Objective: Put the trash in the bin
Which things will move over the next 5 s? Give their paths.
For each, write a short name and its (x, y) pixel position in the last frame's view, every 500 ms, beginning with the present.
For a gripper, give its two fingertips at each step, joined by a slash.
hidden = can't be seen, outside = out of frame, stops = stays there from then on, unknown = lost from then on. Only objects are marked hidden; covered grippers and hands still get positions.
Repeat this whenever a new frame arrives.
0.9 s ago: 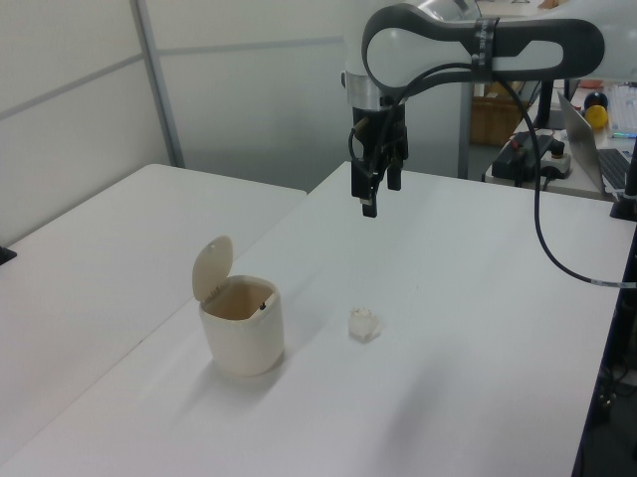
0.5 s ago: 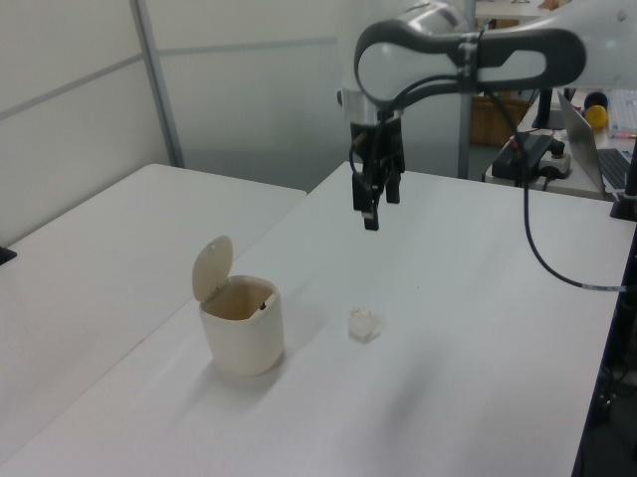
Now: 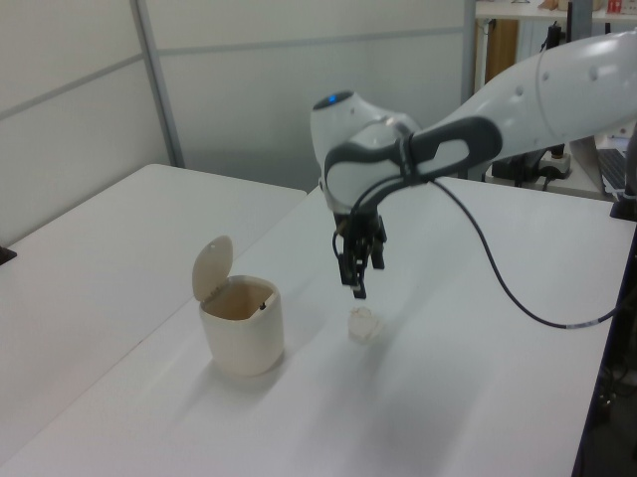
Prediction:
crumpled white paper: (363, 324) (363, 324) (360, 320) (318, 255) (253, 300) hidden hidden hidden hidden hidden hidden
gripper: (378, 268)/(361, 296) (372, 302)/(356, 330) (363, 312)/(354, 328) (322, 249)/(313, 264) (262, 252)/(246, 274) (276, 250)/(255, 278) (340, 218)/(317, 246) (391, 178)/(361, 200) (390, 182)/(364, 206) stops

